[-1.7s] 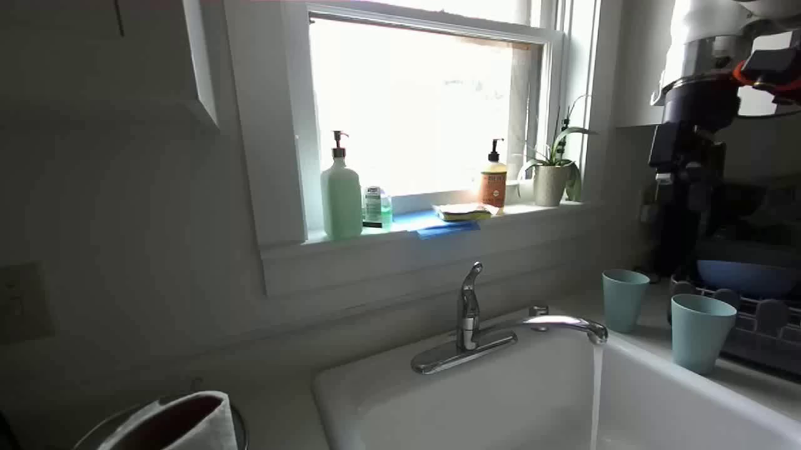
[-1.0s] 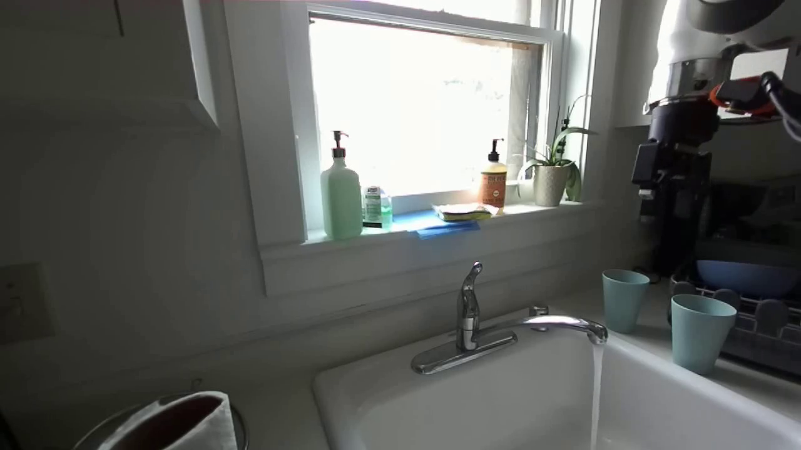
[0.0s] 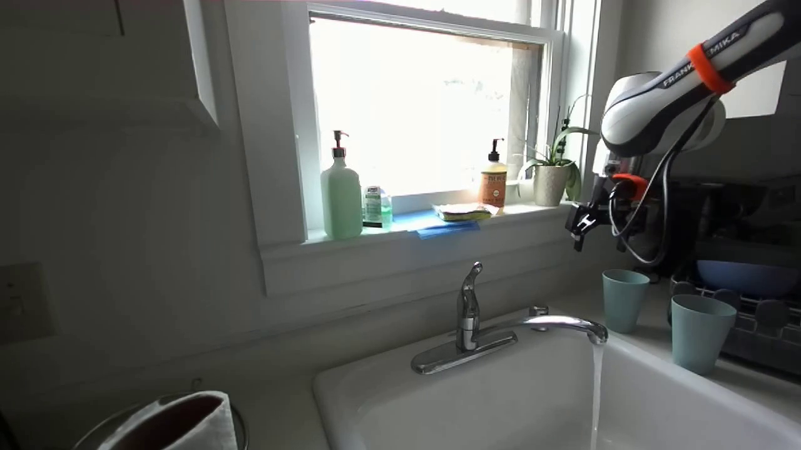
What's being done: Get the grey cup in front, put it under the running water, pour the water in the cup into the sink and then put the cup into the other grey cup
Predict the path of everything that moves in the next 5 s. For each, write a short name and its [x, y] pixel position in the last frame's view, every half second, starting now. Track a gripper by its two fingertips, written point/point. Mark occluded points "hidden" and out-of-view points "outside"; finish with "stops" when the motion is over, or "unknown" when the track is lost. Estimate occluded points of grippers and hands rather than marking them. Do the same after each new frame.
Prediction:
grey-blue plastic cup: [623, 300] [623, 300] [623, 300] [624, 300] [625, 299] [615, 295] [606, 292] [611, 299] [616, 307] [623, 333] [617, 366]
gripper: [620, 251]/[580, 251] [620, 258]/[580, 258] [623, 269]/[584, 267] [613, 279]/[596, 278] [609, 282]/[607, 282] [599, 277]/[597, 277] [584, 269]/[582, 269] [592, 279]/[590, 279] [592, 280]/[590, 280] [603, 311]/[601, 311] [593, 341]/[591, 340]

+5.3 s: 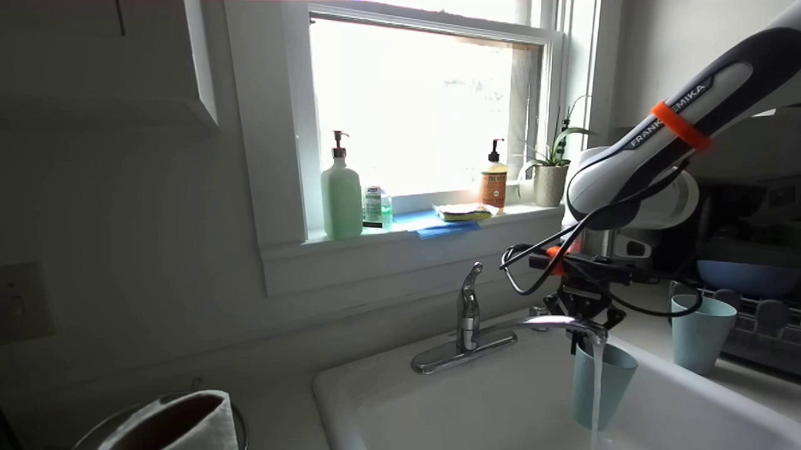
grey-blue plastic cup: [601, 384] [593, 393] [589, 392] [594, 389] [597, 351] [577, 309] [561, 265] [562, 219] [559, 188] [548, 160] [541, 153]
gripper: [580, 354]/[578, 354] [570, 364]/[568, 363] [568, 363]/[566, 362] [571, 360]/[569, 359] [577, 329]/[575, 328] [560, 289]/[558, 289] [551, 251]/[549, 250] [563, 196]/[561, 195] [559, 169]/[557, 168] [549, 136]/[548, 134] [541, 129]/[540, 127]

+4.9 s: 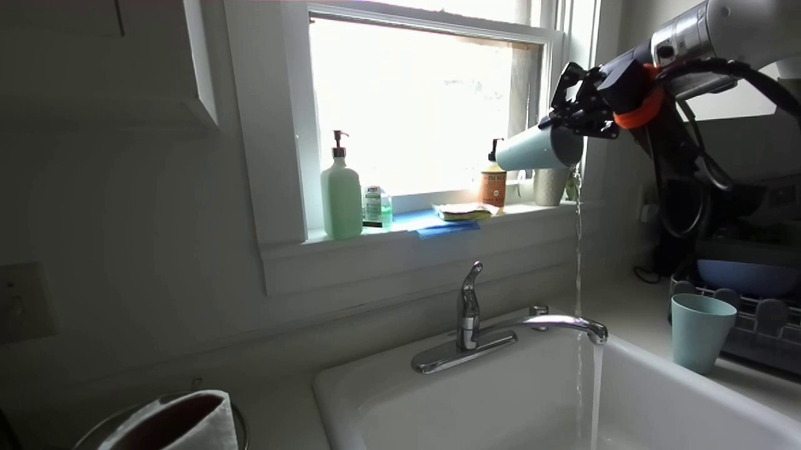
grey-blue plastic cup: [541, 149] [540, 178] [539, 208] [538, 232] [534, 219] [523, 183] [525, 159] [528, 152] [543, 180] [555, 218] [567, 240]
gripper: [542, 128]/[540, 126] [543, 152]/[541, 150] [537, 193]/[536, 192] [537, 220]/[536, 219] [536, 219]/[535, 218] [523, 170]/[522, 168] [526, 141]/[525, 140] [529, 135]/[528, 133] [541, 163]/[540, 162] [554, 210]/[553, 209] [555, 231]/[554, 231]

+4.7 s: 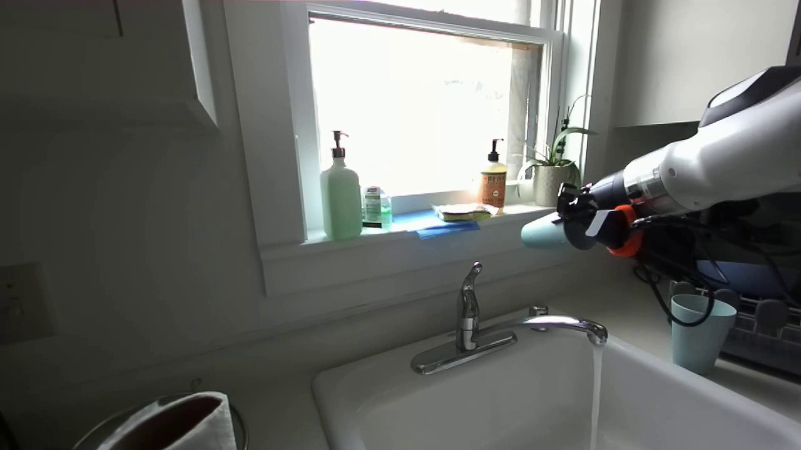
grey-blue plastic cup: [558, 231] [571, 244] [584, 258] [600, 262] [632, 252] [665, 241] [696, 228] [711, 238] [708, 252] [708, 263] [708, 273]
gripper: [555, 220]/[553, 219] [558, 239]/[556, 238] [567, 257]/[565, 257] [579, 247]/[577, 247] [615, 237]/[613, 238] [647, 228]/[646, 228] [683, 213]/[682, 213] [701, 221]/[700, 221] [690, 238]/[688, 239] [693, 252]/[692, 253] [693, 257]/[692, 258]

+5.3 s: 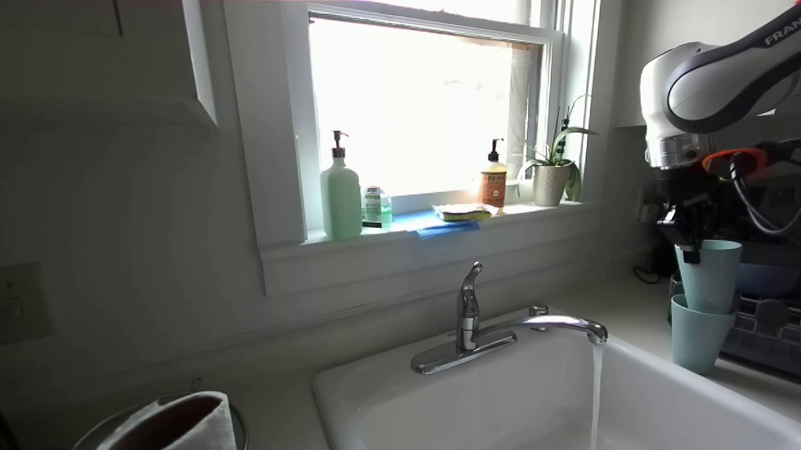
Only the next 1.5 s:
grey-blue plastic cup: [708, 279] [703, 314] stops
gripper: [695, 261]/[694, 262] [699, 269]/[691, 274] [703, 259]/[680, 272] [695, 233]/[665, 246]

